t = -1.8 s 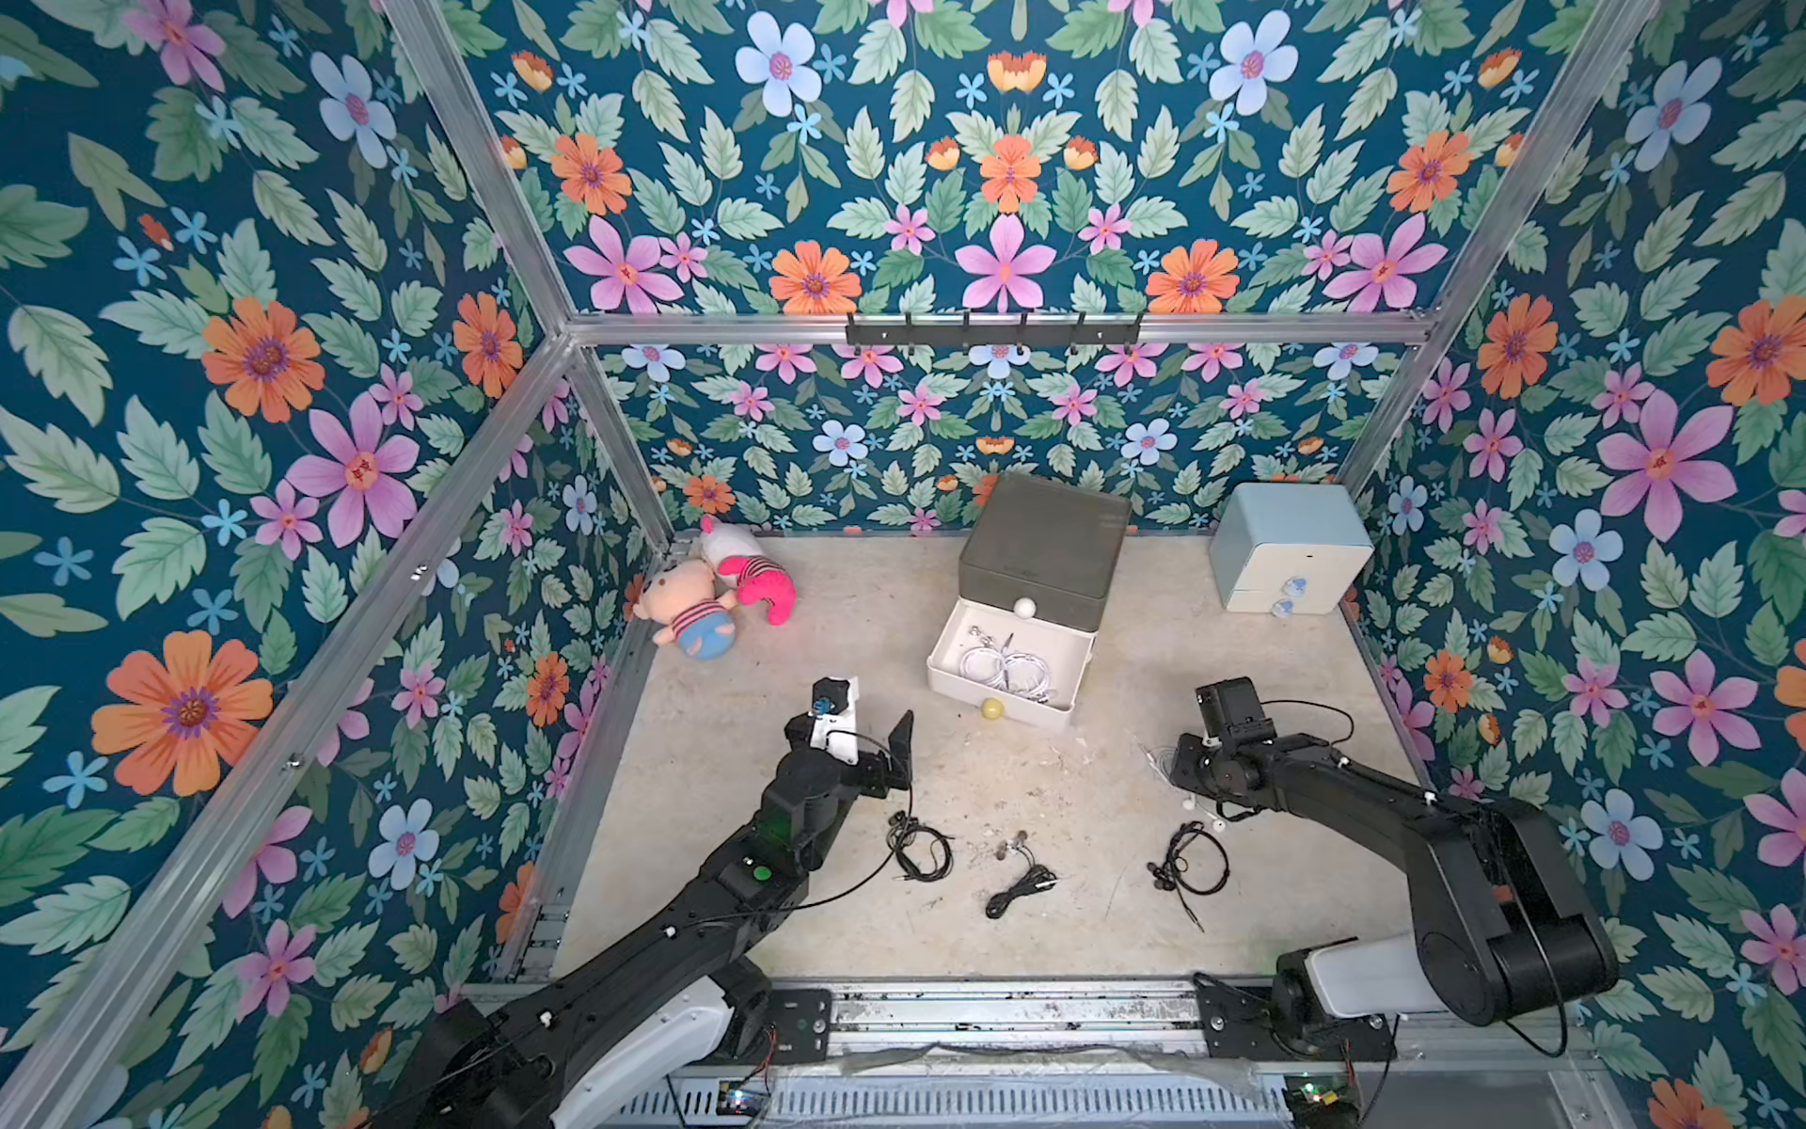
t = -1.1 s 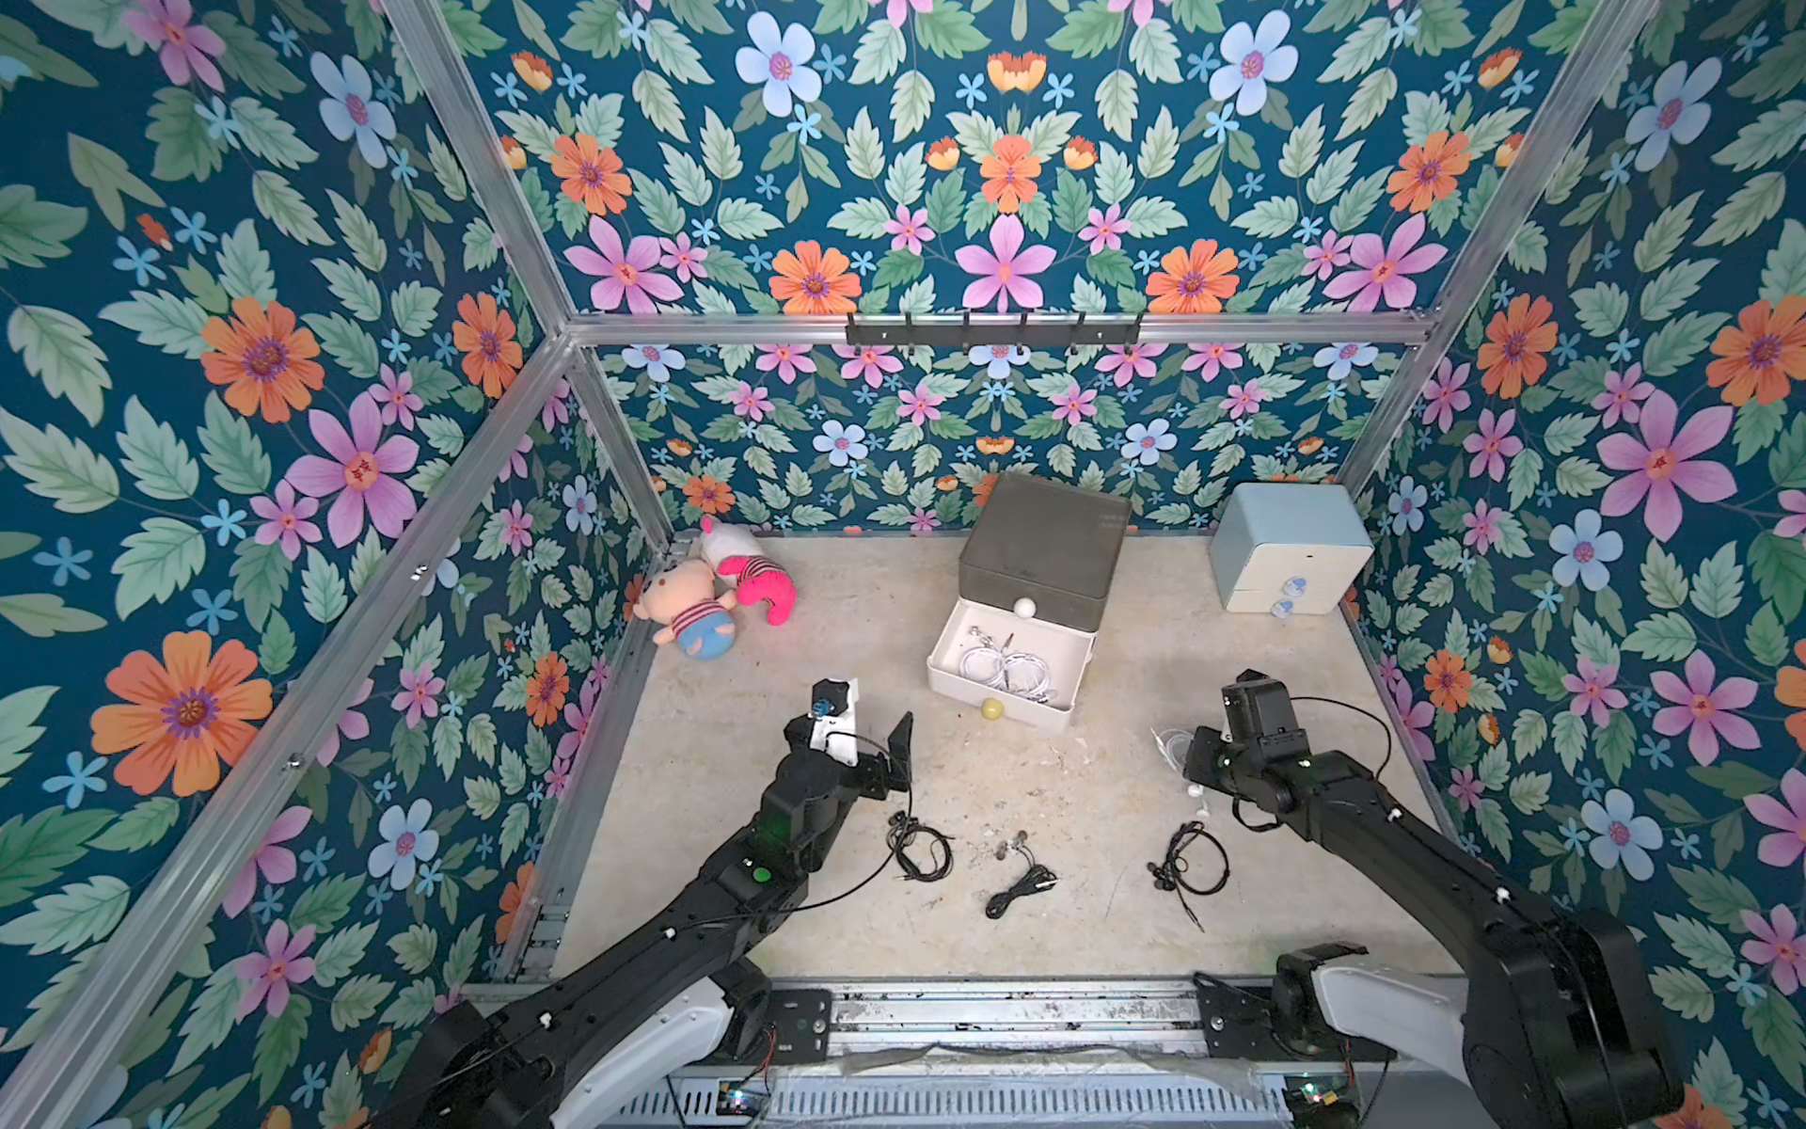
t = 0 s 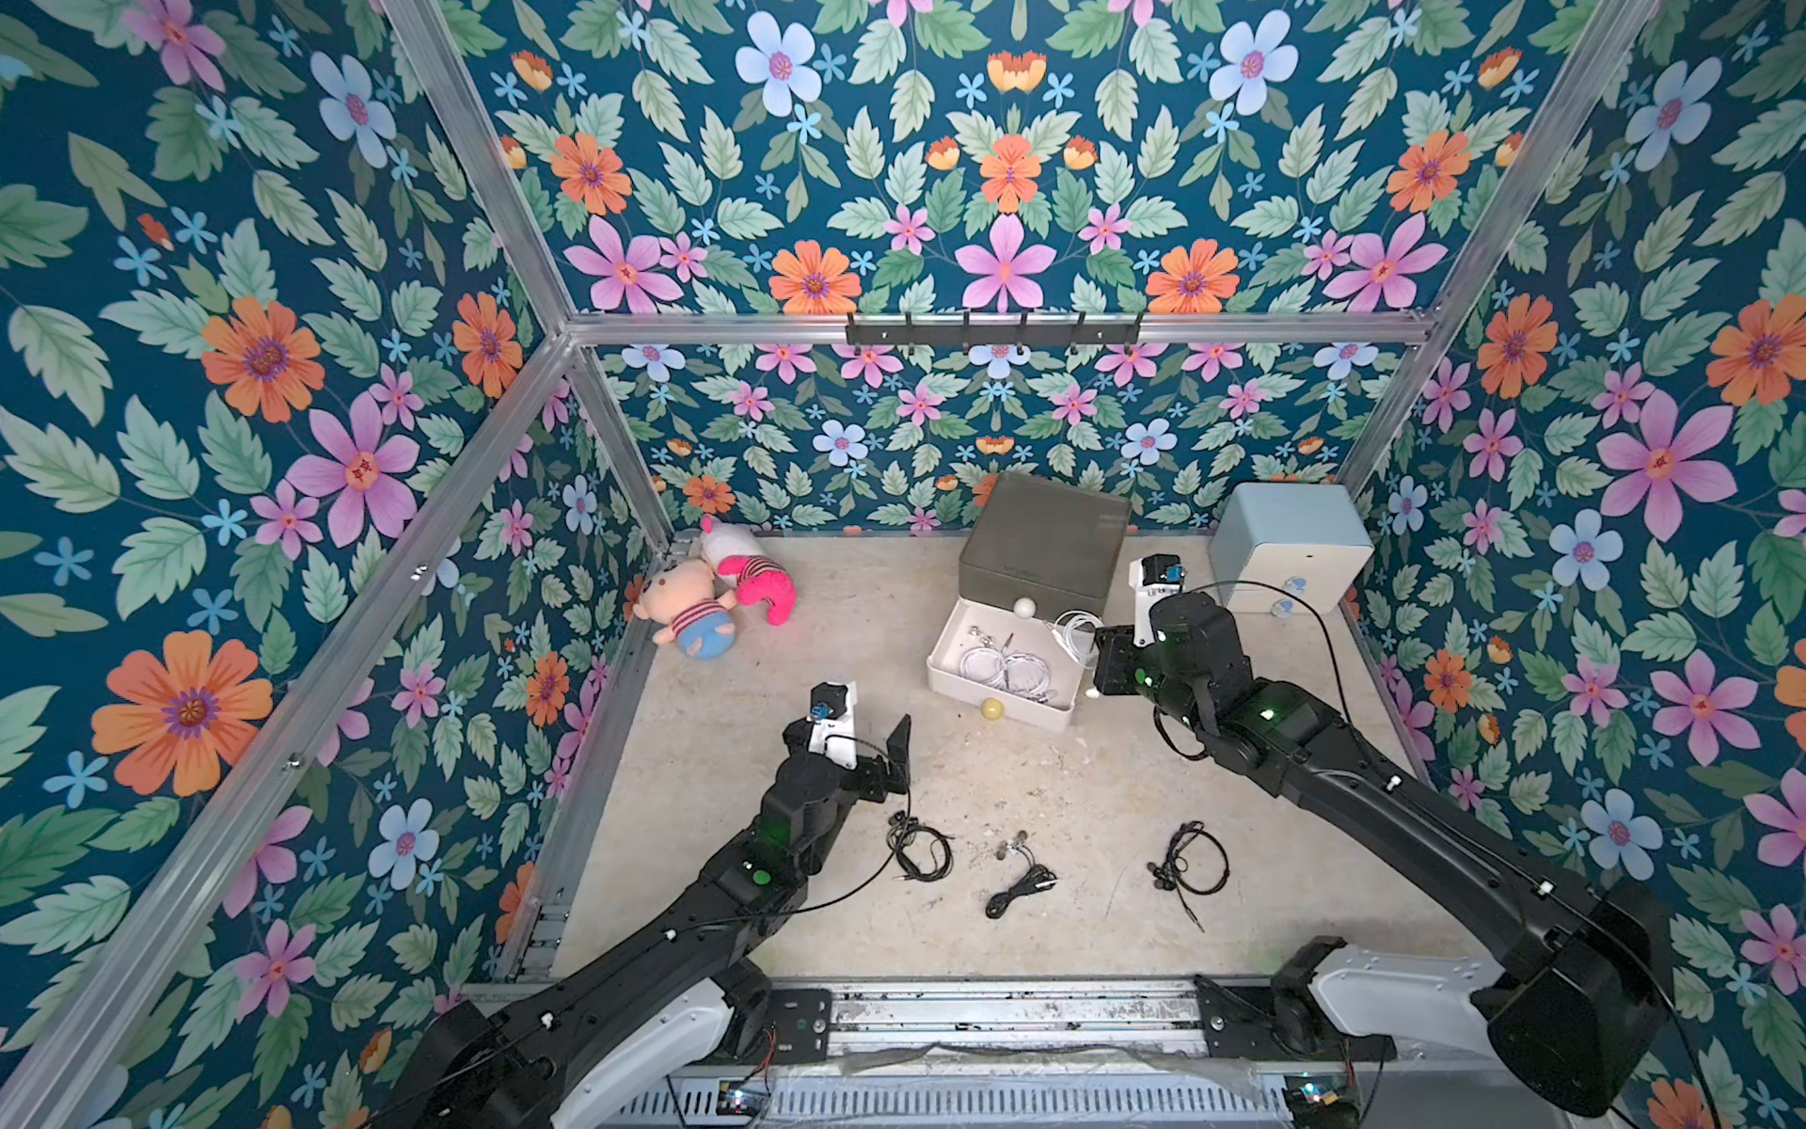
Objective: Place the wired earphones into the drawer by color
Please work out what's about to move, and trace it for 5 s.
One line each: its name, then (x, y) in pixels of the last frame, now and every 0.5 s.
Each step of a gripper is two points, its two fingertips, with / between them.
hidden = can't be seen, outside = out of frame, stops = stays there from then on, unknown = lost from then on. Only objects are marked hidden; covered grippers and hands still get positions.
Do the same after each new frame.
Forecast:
white wired earphones: (1078, 641) (1032, 629) (1018, 655) (1025, 670) stops
left gripper: (909, 717)/(906, 759) (909, 717)/(906, 759) (909, 717)/(906, 759) (914, 718)/(908, 761) (930, 721)/(921, 766) (958, 717)/(945, 759) (988, 715)/(971, 750) (996, 710)/(982, 739) (996, 706)/(988, 723) (999, 706)/(993, 714) (1002, 700)/(996, 708)
right gripper: (1095, 646)/(1095, 635) (1051, 639)/(1054, 627) (1035, 654)/(1038, 640) (1038, 677)/(1043, 650) (1079, 705)/(1079, 670) (1149, 742)/(1150, 702) (1170, 760)/(1173, 720) stops

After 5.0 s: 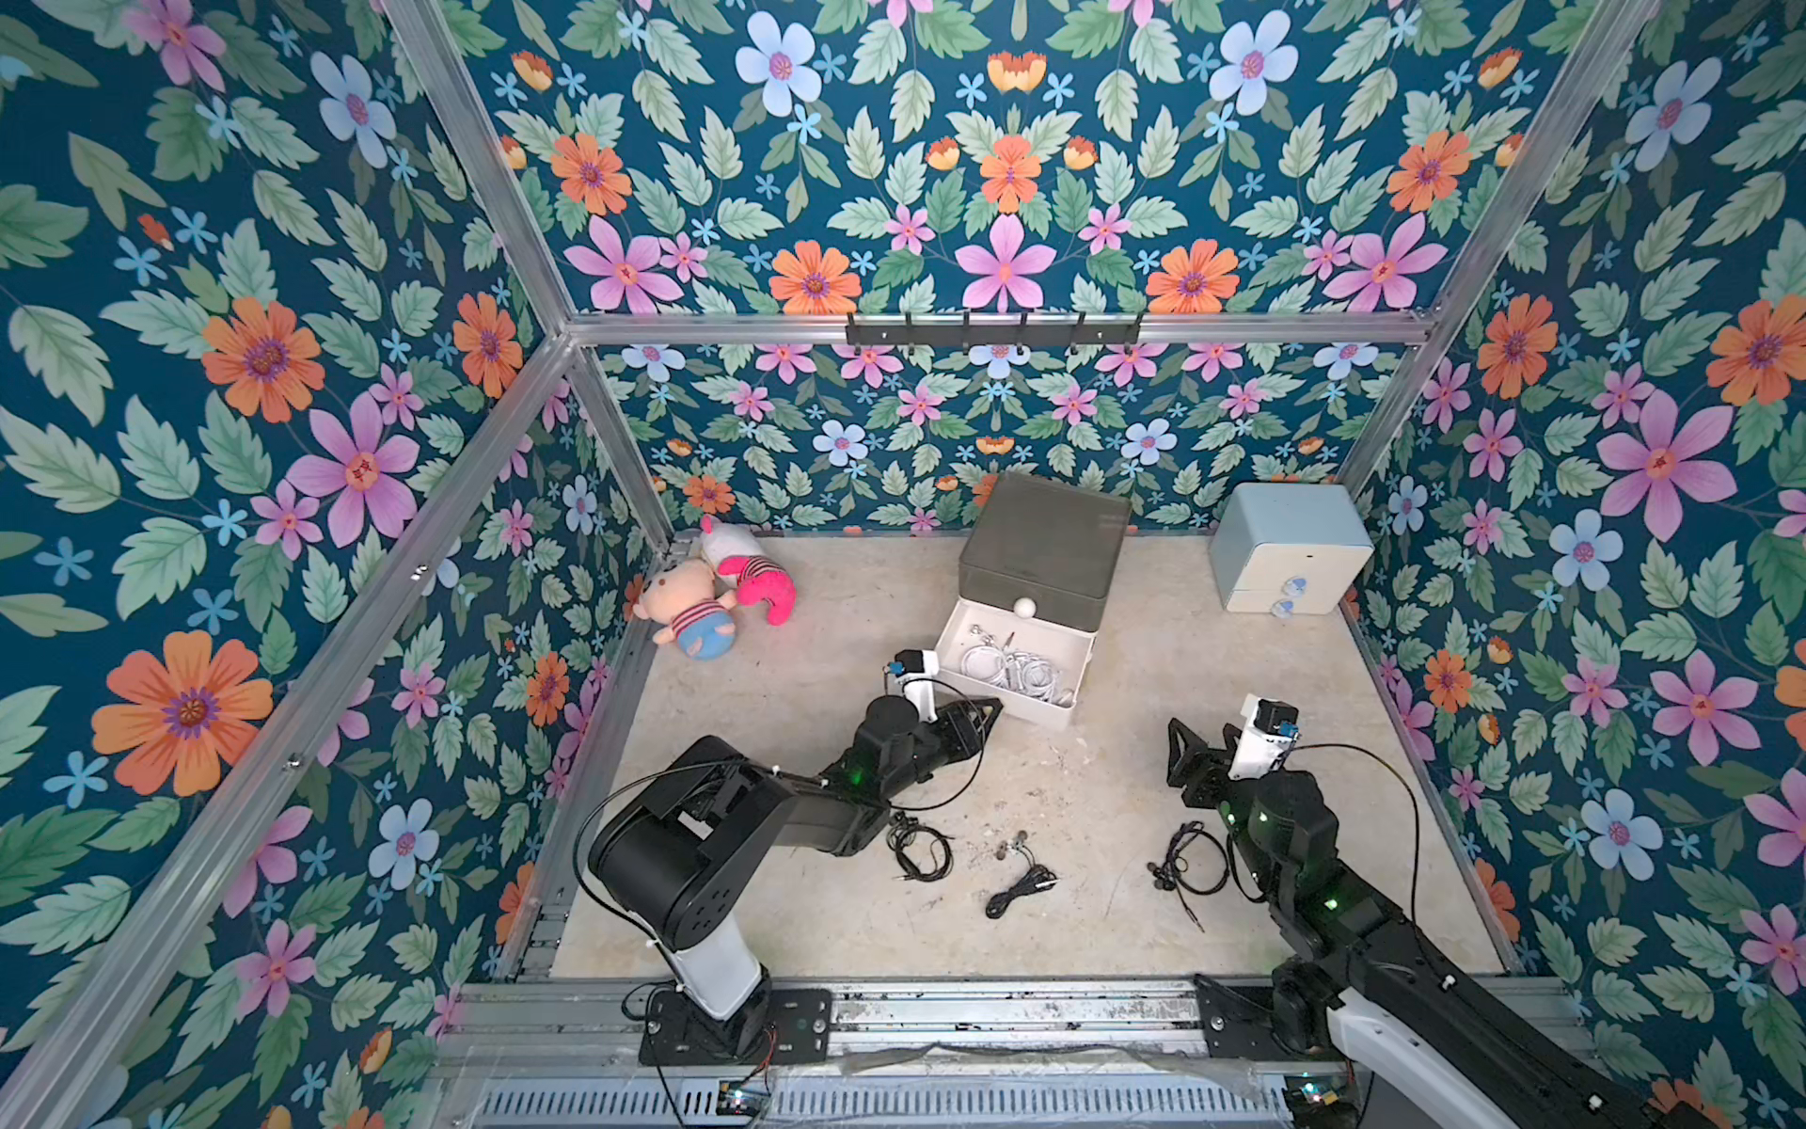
white wired earphones: (1030, 672) (1030, 666) (1034, 655) (1040, 641) (1044, 632) hidden hidden hidden hidden hidden hidden
white drawer with yellow knob: (1013, 660) (1013, 658) (1017, 650) (1022, 641) (1025, 631) stops
left gripper: (1002, 700)/(996, 708) (1002, 692)/(996, 703) (1009, 680)/(1003, 692) (1014, 663)/(1009, 675) (1019, 637)/(1014, 649) (1021, 624)/(1016, 635) (1018, 629)/(1012, 642) (1001, 650)/(999, 669) (999, 656)/(1013, 669) stops

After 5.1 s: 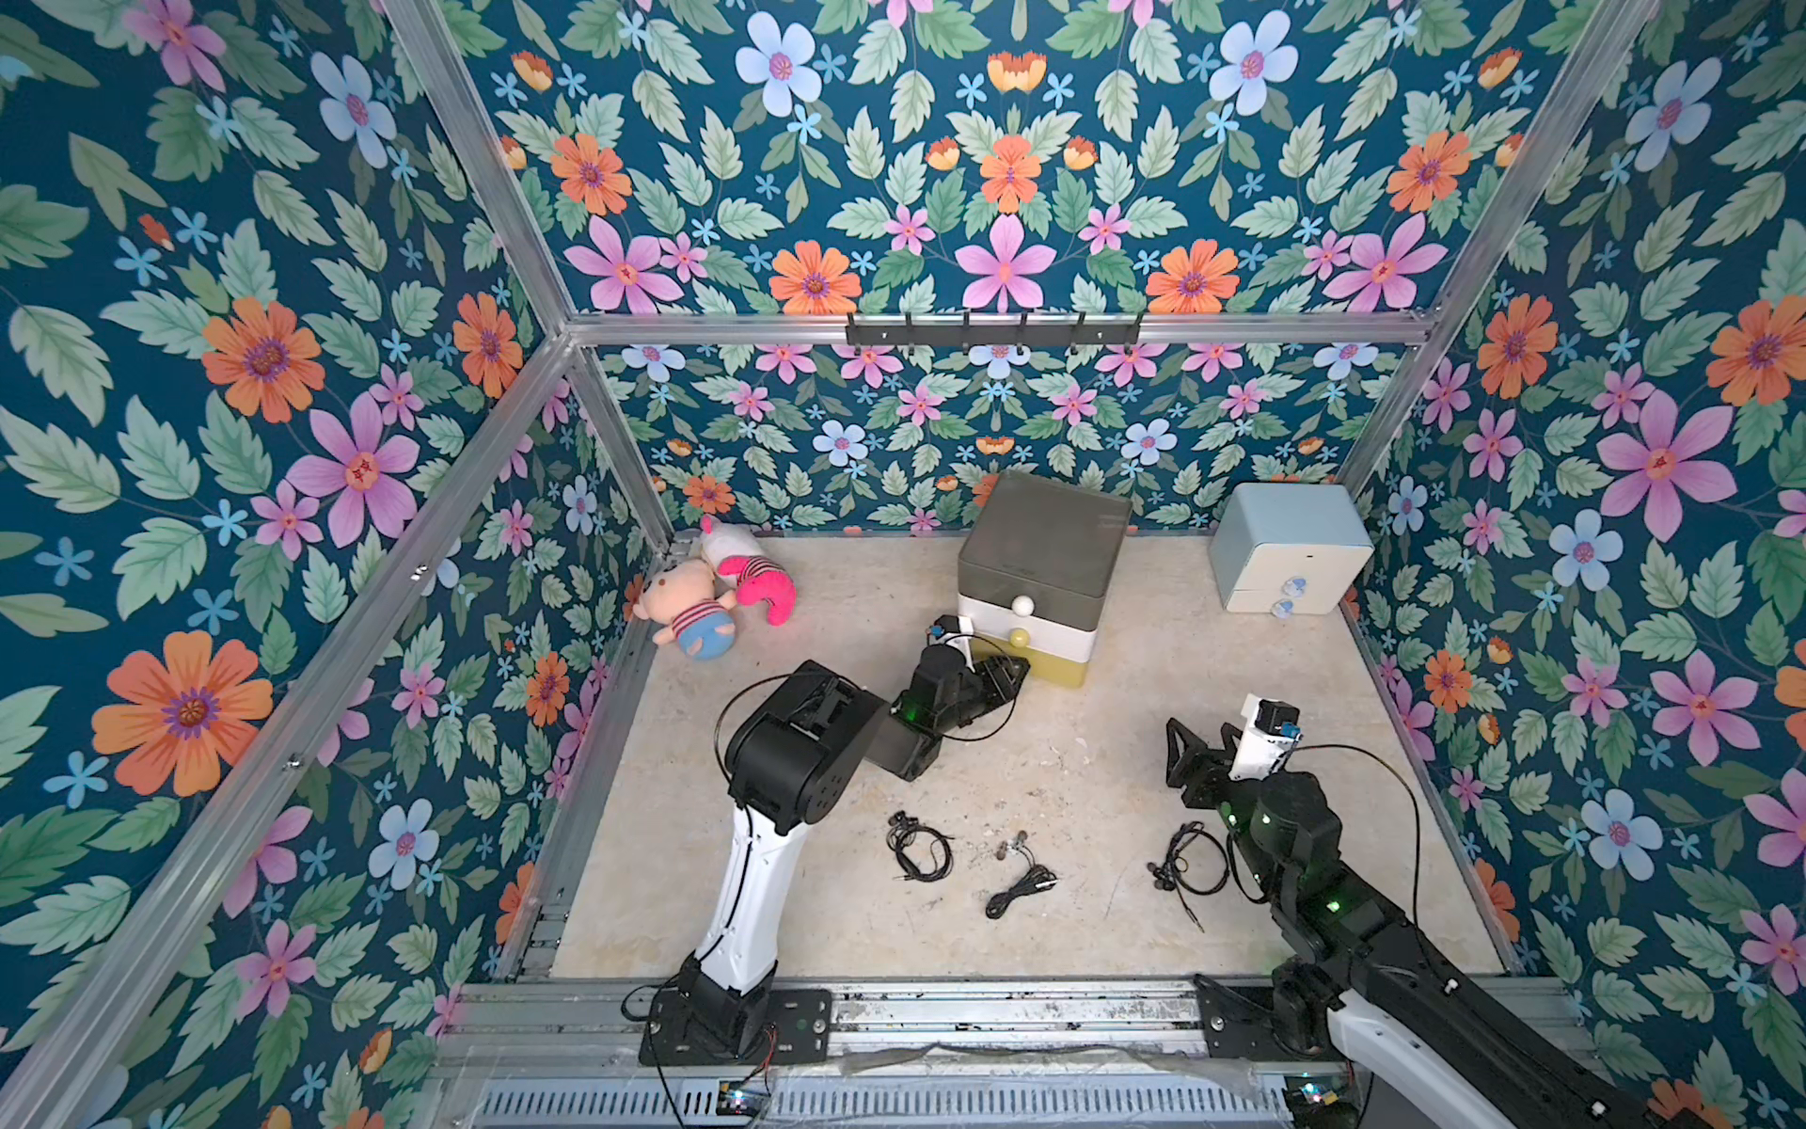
yellow drawer with gray knob: (1024, 658) (1021, 660) (1014, 668) (1003, 680) stops
left gripper: (1010, 658)/(1027, 666) (1005, 663)/(1021, 672) (991, 679)/(1008, 688) (980, 701)/(997, 710) (970, 715)/(987, 724) (958, 707)/(975, 718) (924, 710)/(938, 721) (906, 738)/(908, 763) stops
right gripper: (1165, 756)/(1168, 717) (1165, 756)/(1168, 717) (1165, 756)/(1168, 717) (1165, 756)/(1168, 717) (1165, 756)/(1165, 716) (1158, 755)/(1159, 716) (1137, 770)/(1134, 734) (1141, 809)/(1137, 779) (1157, 839)/(1157, 815) (1159, 843)/(1160, 824) (1161, 847)/(1163, 834)

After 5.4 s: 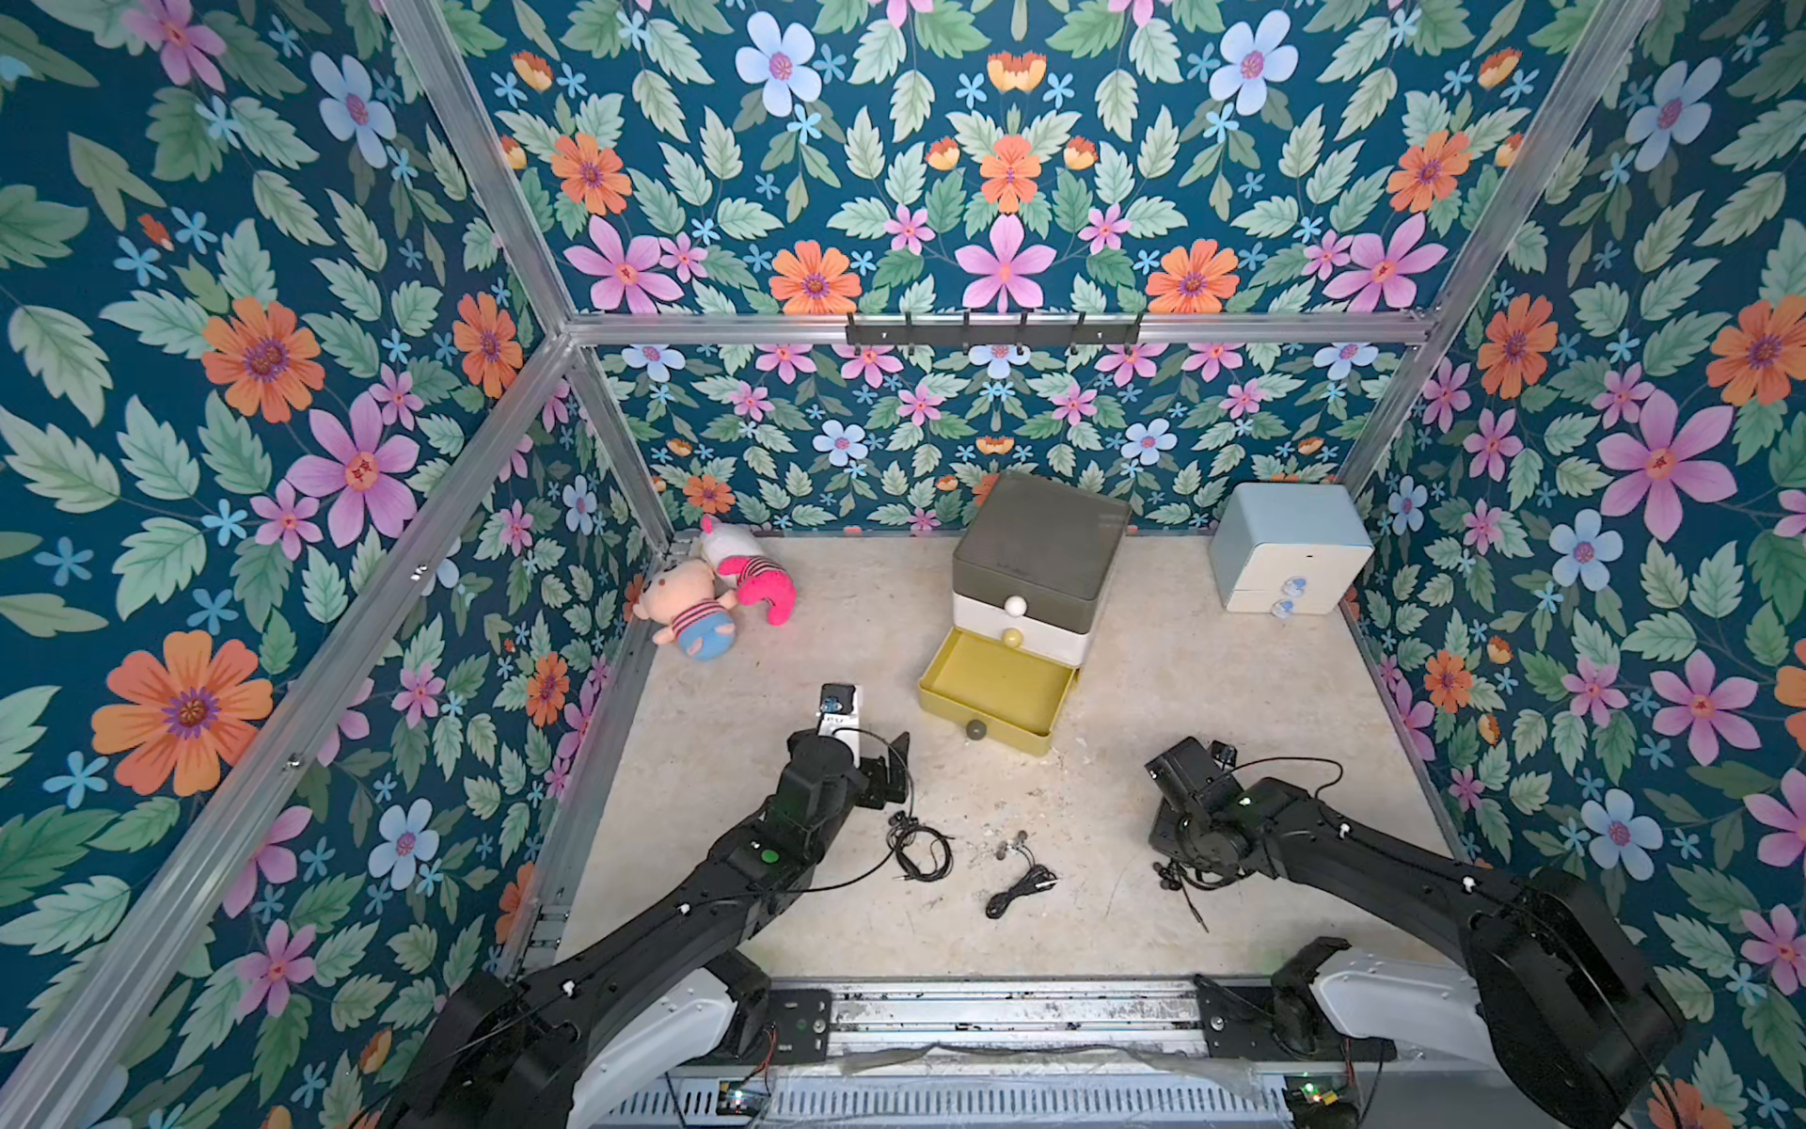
coiled black earphones: (1191, 867) (1179, 822) (1167, 777) (1143, 714) (1072, 686) (1038, 666) (1014, 674) (1005, 682) stops
left gripper: (906, 734)/(906, 765) (907, 735)/(906, 766) (908, 736)/(906, 767) (917, 739)/(909, 776) (926, 742)/(914, 782) (926, 742)/(914, 782) (920, 738)/(910, 778) (917, 737)/(909, 776) (920, 735)/(911, 776) (923, 750)/(914, 791) (922, 787)/(915, 828)
right gripper: (1163, 850)/(1165, 841) (1158, 818)/(1160, 808) (1153, 786)/(1154, 775) (1123, 737)/(1126, 725) (1058, 706)/(1061, 694) (1021, 683)/(1024, 672) (999, 683)/(1004, 674) (982, 686)/(999, 666) (1009, 697)/(1024, 666) (1070, 721)/(1074, 684) (1130, 752)/(1132, 710)

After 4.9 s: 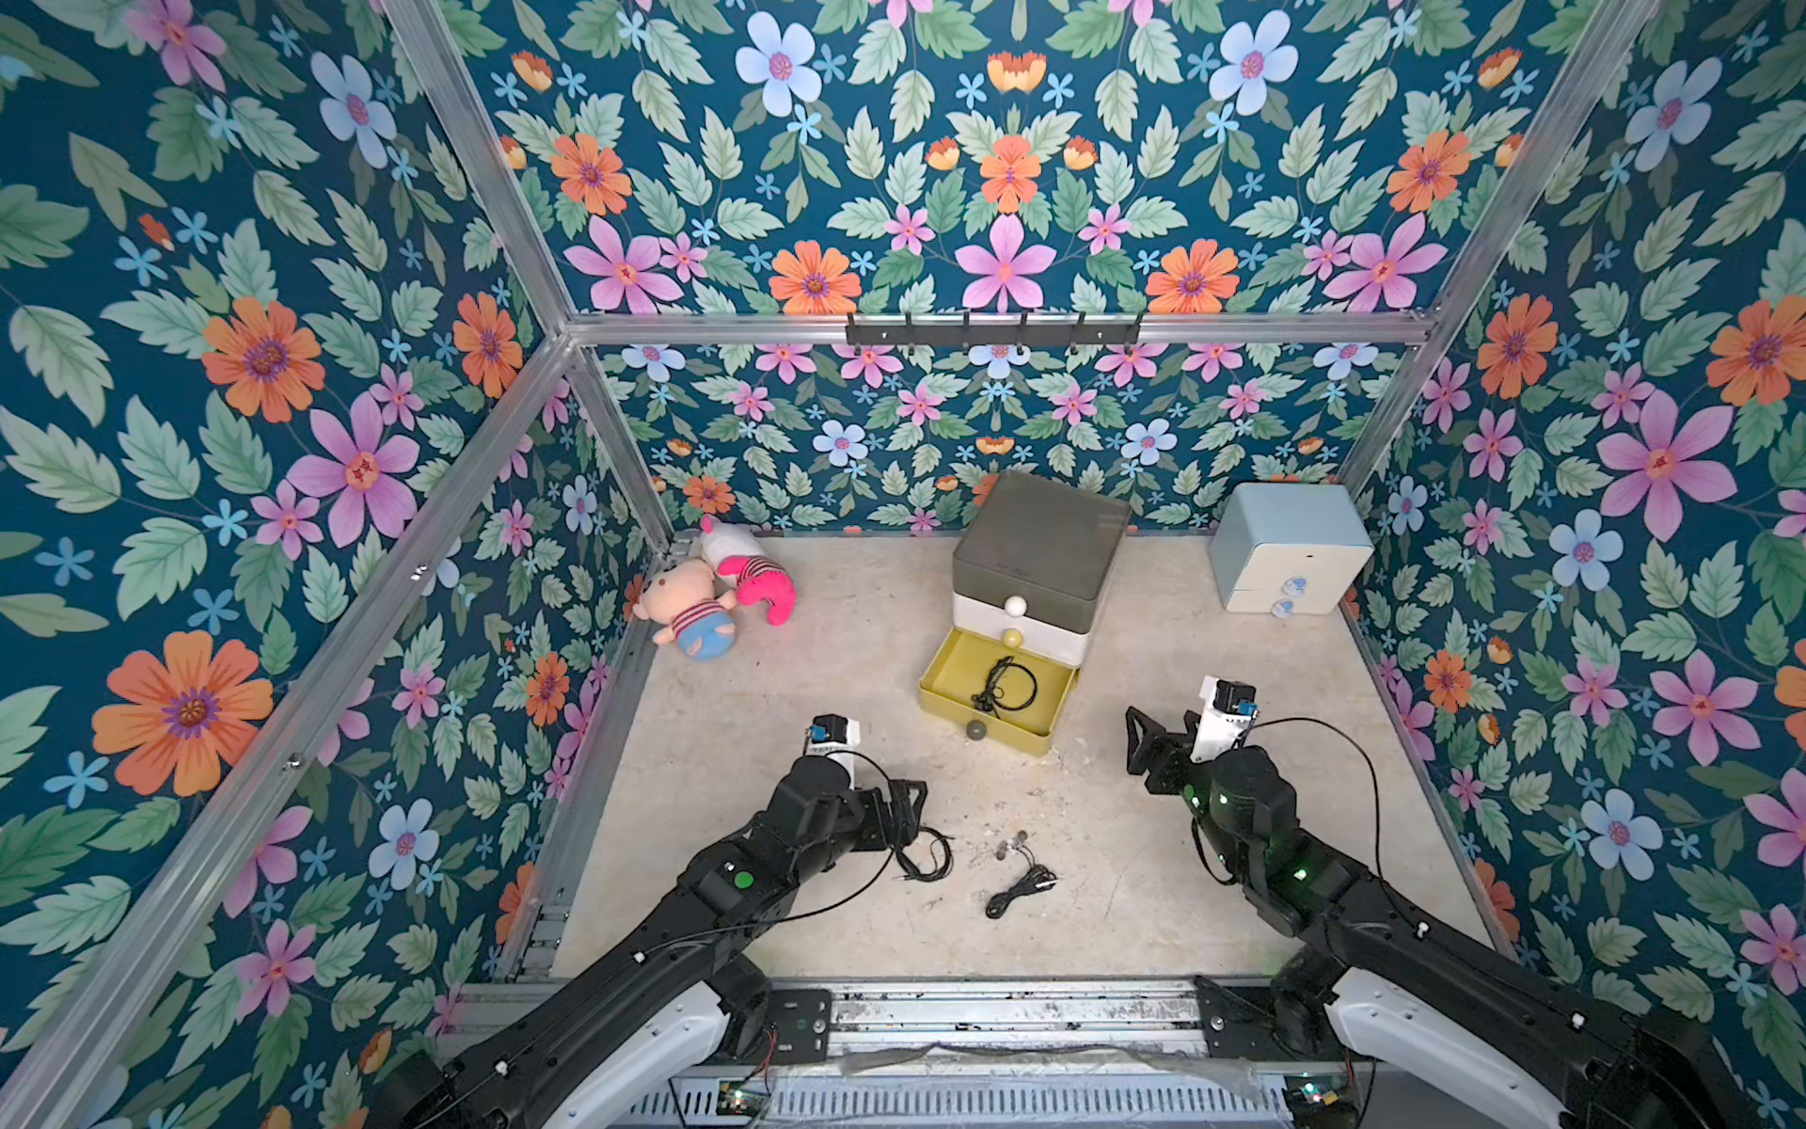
coiled black earphones: (920, 847) (920, 847) (920, 847) (920, 847) (920, 847) (920, 847) (924, 820) (929, 781) (945, 735) (961, 690) (972, 672)
left gripper: (923, 782)/(914, 821) (920, 807)/(920, 852) (917, 816)/(926, 861) (920, 827)/(931, 861) (926, 839)/(933, 857) (928, 844)/(934, 853) (928, 818)/(932, 826) (931, 780)/(934, 788) (945, 739)/(948, 748) (959, 699)/(962, 708) (969, 681)/(972, 689)

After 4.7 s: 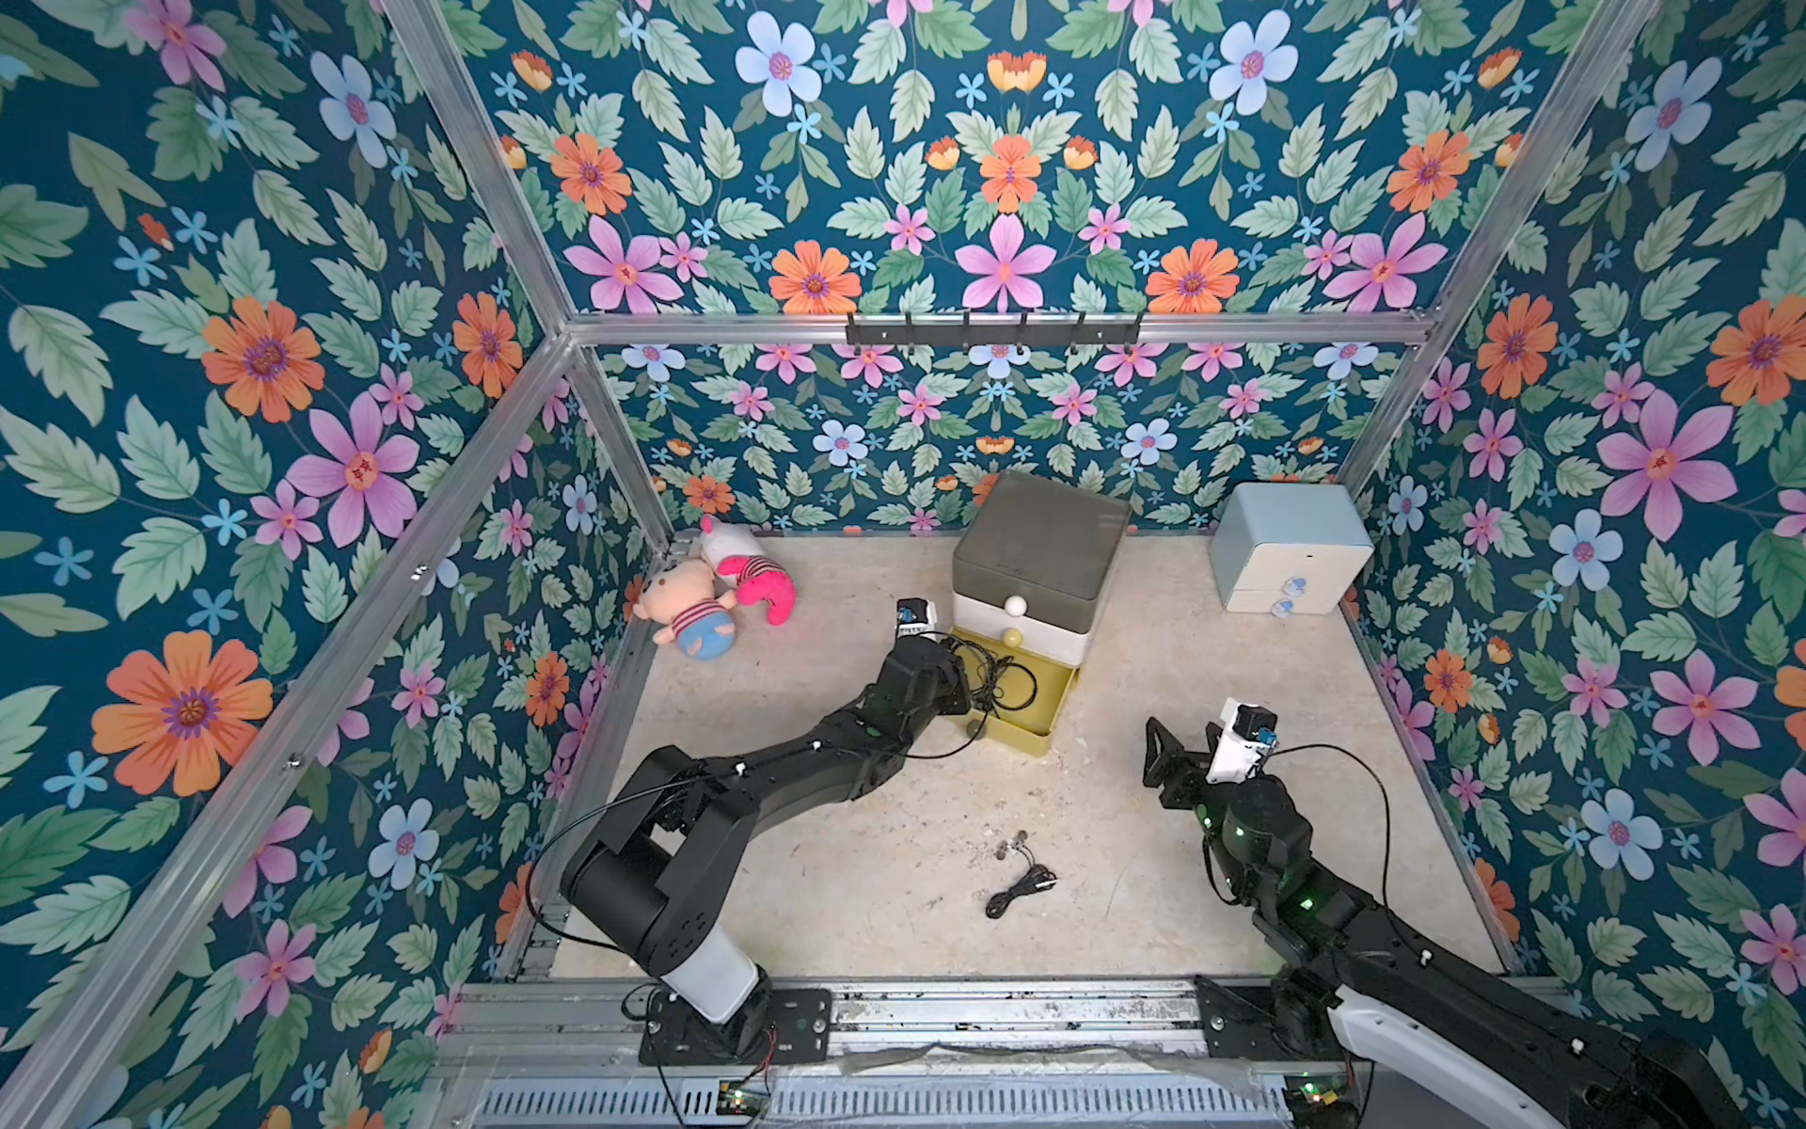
bundled black earphones: (1019, 878) (1019, 878) (1019, 878) (1019, 878) (1019, 878) (1019, 878) (1019, 878) (1019, 878) (1015, 881) (996, 898) (981, 899)
left gripper: (965, 683)/(968, 692) (972, 676)/(978, 690) (978, 660)/(992, 697) (963, 662)/(971, 701) (920, 694)/(915, 733) (913, 732)/(903, 775) stops
right gripper: (1146, 759)/(1148, 717) (1143, 759)/(1148, 717) (1143, 759)/(1148, 717) (1140, 762)/(1142, 719) (1123, 781)/(1115, 737) (1085, 832)/(1061, 789) (1051, 880)/(1027, 840) (1038, 911)/(1011, 873) (1032, 932)/(1001, 896) (1027, 948)/(996, 914) (1018, 948)/(984, 911)

